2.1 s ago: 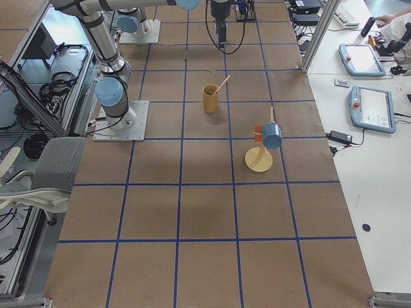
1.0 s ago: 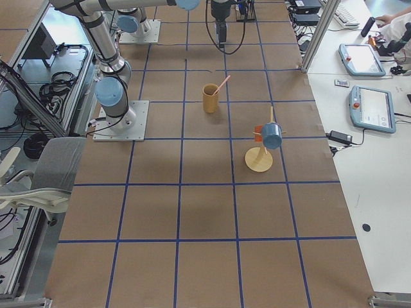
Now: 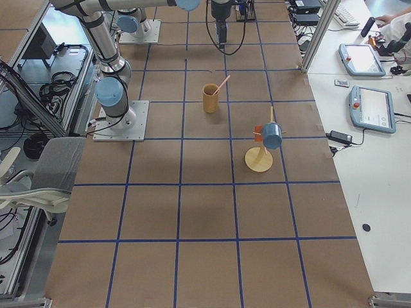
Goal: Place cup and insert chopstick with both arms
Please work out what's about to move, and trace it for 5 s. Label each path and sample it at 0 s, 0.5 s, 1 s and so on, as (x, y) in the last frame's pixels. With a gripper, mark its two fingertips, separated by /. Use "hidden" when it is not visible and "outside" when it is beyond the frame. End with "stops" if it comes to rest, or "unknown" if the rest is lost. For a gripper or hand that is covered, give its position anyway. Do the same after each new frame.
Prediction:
right gripper: (222, 49)/(222, 46) (222, 50)/(222, 47) (223, 51)/(223, 48) (227, 59)/(226, 55) (231, 74)/(231, 70) (229, 84)/(229, 80) (228, 86)/(227, 81) (227, 85)/(226, 81) (226, 83)/(226, 81) (226, 80)/(226, 77) (227, 73)/(227, 70)
left gripper: outside outside outside outside outside (222, 45)/(222, 42) (222, 48)/(222, 45) (222, 51)/(222, 48) (222, 53)/(222, 51) (222, 56)/(222, 53) (221, 58)/(221, 55)

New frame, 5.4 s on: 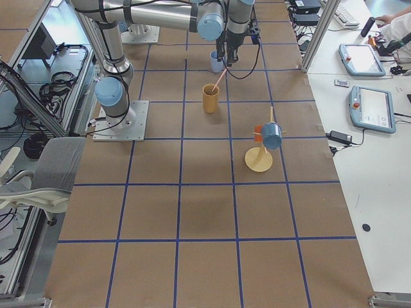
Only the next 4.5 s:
pink chopstick: (220, 79) (222, 63) (225, 47) (227, 35) (223, 41) (220, 46) (220, 51) (221, 55) (222, 58) (222, 58)
right gripper: (229, 67)/(229, 64) (229, 50)/(229, 48) (230, 33)/(230, 31) (230, 21)/(230, 19) (226, 28)/(226, 26) (223, 35)/(223, 33) (224, 41)/(224, 39) (229, 47)/(229, 44) (232, 52)/(232, 48) (230, 54)/(230, 49)

